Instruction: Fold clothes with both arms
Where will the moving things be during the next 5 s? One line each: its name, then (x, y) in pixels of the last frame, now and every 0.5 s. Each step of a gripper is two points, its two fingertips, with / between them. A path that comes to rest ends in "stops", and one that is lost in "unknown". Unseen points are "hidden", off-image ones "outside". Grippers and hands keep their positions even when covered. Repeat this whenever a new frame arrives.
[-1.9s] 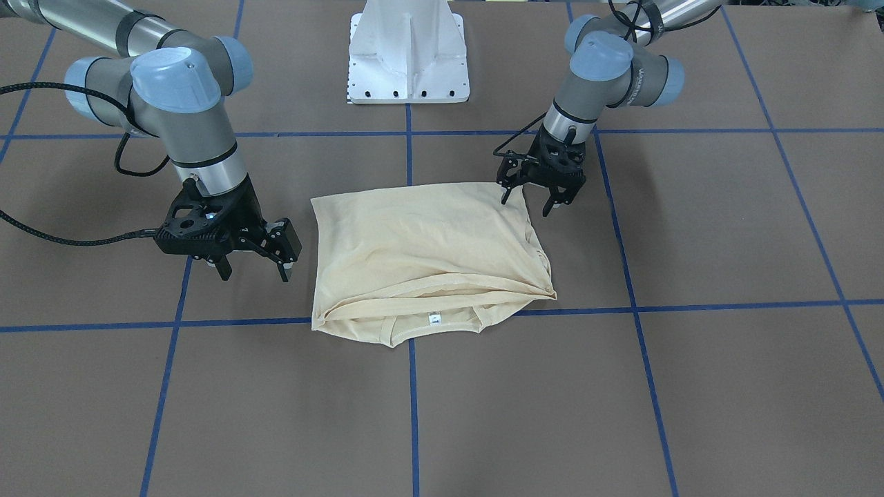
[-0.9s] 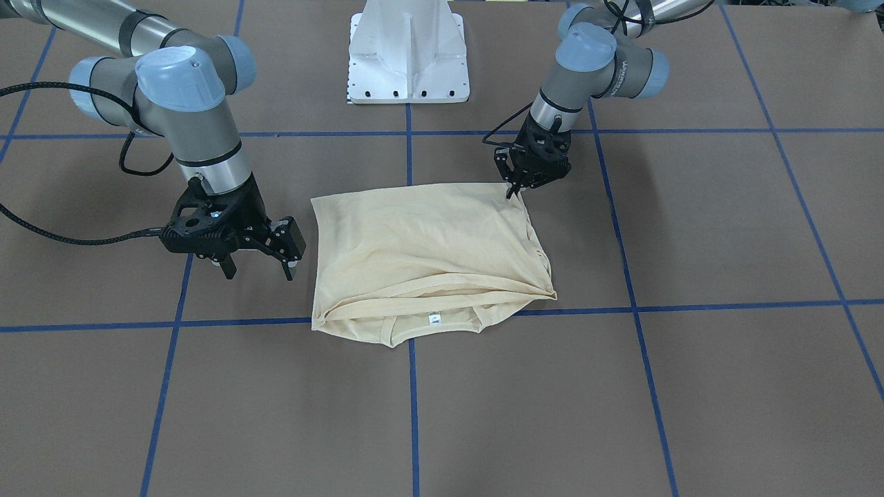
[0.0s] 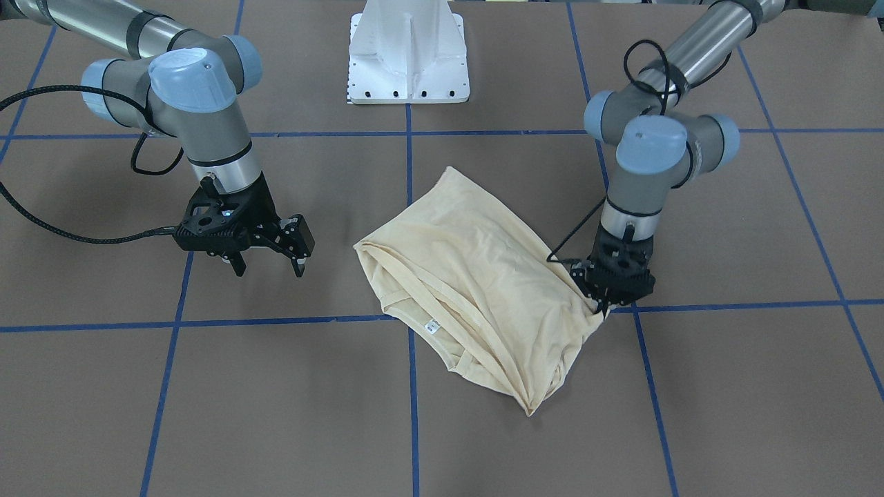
cream T-shirt: (482, 287) (493, 309) (504, 331) (508, 341) (508, 341) (508, 341) (508, 341) (487, 328) (460, 312) (437, 297) (425, 290)
robot's left gripper: (600, 311)/(599, 310) (627, 419)/(625, 418) (670, 410)/(625, 394) (679, 393)/(618, 370) (679, 392)/(618, 369) (680, 391)/(619, 368) (681, 390)/(620, 367) (681, 390)/(620, 367) (681, 390)/(619, 367) (679, 389)/(618, 367) (677, 384)/(616, 362)
robot's right gripper: (300, 273)/(246, 273) (304, 271)/(250, 270) (353, 272)/(302, 267) (418, 294)/(373, 281) (421, 295)/(396, 288) (418, 294)/(400, 289) (425, 294)/(410, 289) (420, 290)/(413, 288) (372, 261)/(371, 261) (345, 225)/(337, 224) (386, 238)/(342, 229)

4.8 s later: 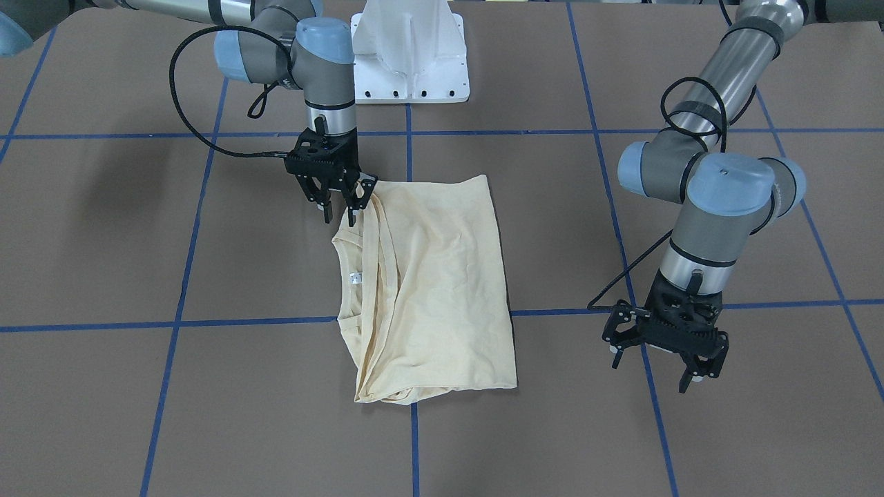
robot's right gripper: (359, 228)/(331, 223) (396, 246)/(350, 236) (389, 246)/(343, 237) (403, 255)/(358, 247) (392, 263)/(360, 258) (383, 265)/(364, 263) (371, 265)/(359, 264) (361, 263)/(346, 262) (376, 266)/(361, 265) (374, 267)/(362, 267) (363, 263)/(352, 263)

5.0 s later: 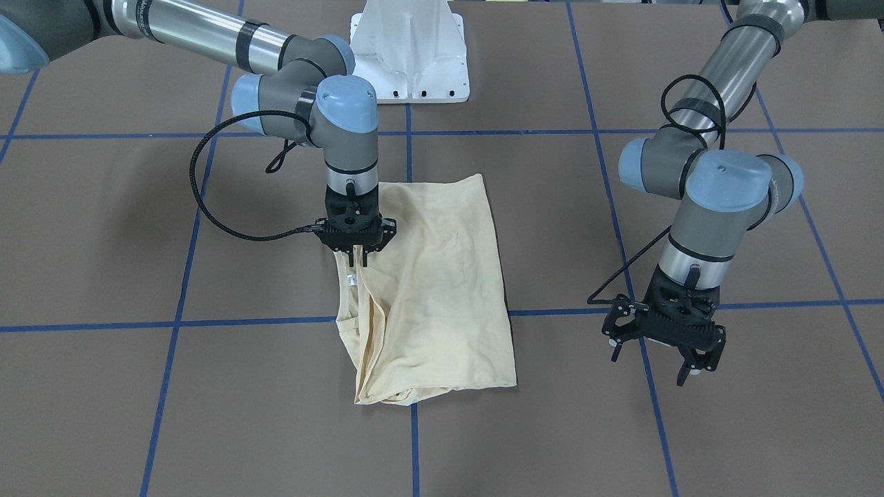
robot's left gripper: (677, 381)/(617, 359) (677, 381)/(617, 359) (677, 381)/(617, 359) (677, 381)/(617, 359) (677, 381)/(617, 358) (677, 381)/(617, 358) (676, 380)/(617, 358) (676, 380)/(616, 358) (659, 367)/(601, 345) (583, 274)/(534, 255) (520, 205)/(477, 194)
robot's right gripper: (363, 263)/(352, 263) (361, 263)/(357, 263) (364, 264)/(354, 264) (363, 264)/(356, 264) (364, 266)/(354, 266) (362, 266)/(362, 266) (345, 265)/(344, 265) (318, 261)/(316, 261) (339, 256)/(296, 256) (302, 214)/(249, 215) (279, 197)/(230, 199)

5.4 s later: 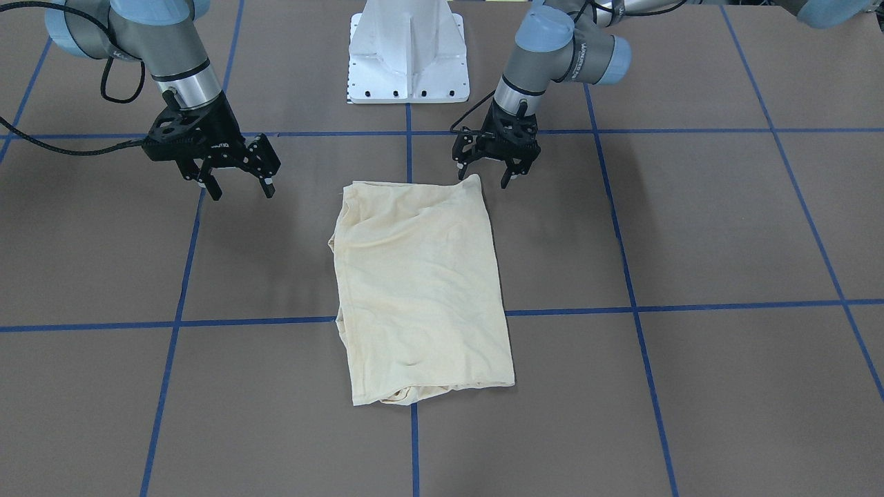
robot's left gripper: (502, 187)/(463, 179) (487, 186)/(462, 181) (480, 186)/(462, 182) (473, 187)/(473, 187) stops
robot's right gripper: (270, 196)/(222, 199) (272, 197)/(223, 200) (275, 196)/(226, 199) (288, 194)/(240, 197) (345, 190)/(302, 182) (377, 205)/(341, 194) (370, 219)/(330, 213) (369, 237)/(325, 231) (362, 245)/(331, 241) (350, 244)/(348, 244) (352, 240)/(350, 239)

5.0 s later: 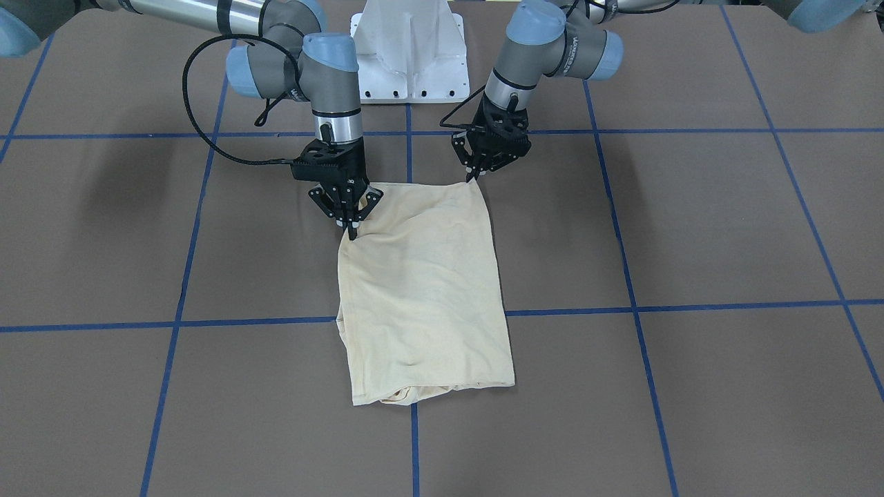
cream T-shirt: (423, 291) (414, 251) (405, 211) (403, 220) (403, 239) (404, 256) (406, 260) (409, 264) (410, 268) (410, 272) (409, 277)
robot's left gripper: (471, 183)/(470, 183) (465, 139)/(464, 139) (461, 93)/(460, 93) (467, 141)/(466, 141) (484, 197)/(483, 197) (483, 274)/(482, 274) (529, 312)/(499, 303) (586, 324)/(531, 301) (588, 323)/(533, 299) (594, 315)/(539, 291) (594, 312)/(539, 288)
robot's right gripper: (352, 238)/(350, 238) (347, 182)/(346, 182) (341, 153)/(339, 153) (342, 193)/(340, 193) (335, 223)/(332, 223) (339, 271)/(336, 270) (366, 284)/(325, 276) (422, 241)/(372, 228) (426, 235)/(387, 218) (402, 256)/(386, 250) (351, 347)/(350, 346)

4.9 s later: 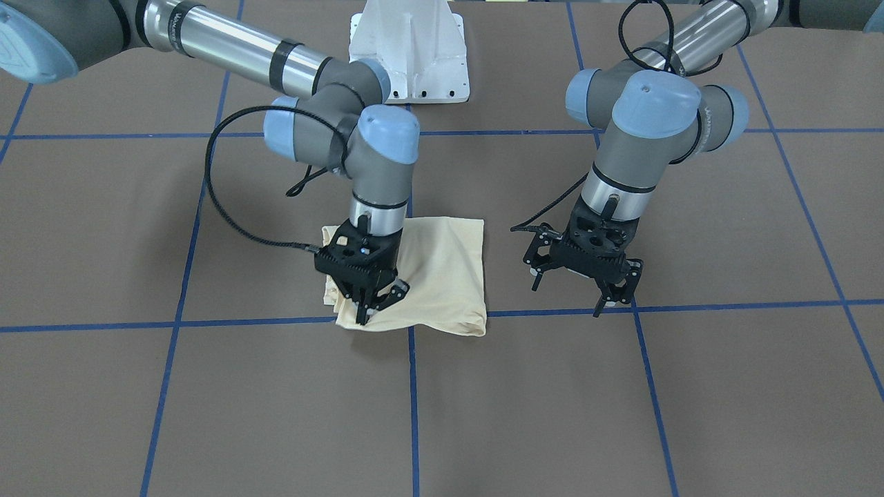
cream T-shirt: (410, 275) (404, 285) (401, 291) stops
robot's left gripper: (594, 312)/(539, 288) (597, 308)/(541, 284) (605, 300)/(550, 276) (663, 249)/(606, 226) (779, 226)/(715, 202) outside/(821, 179) outside outside outside outside outside
robot's right gripper: (364, 320)/(363, 320) (356, 387)/(325, 377) (365, 357)/(310, 343) (218, 273)/(158, 269) outside outside outside outside outside stops

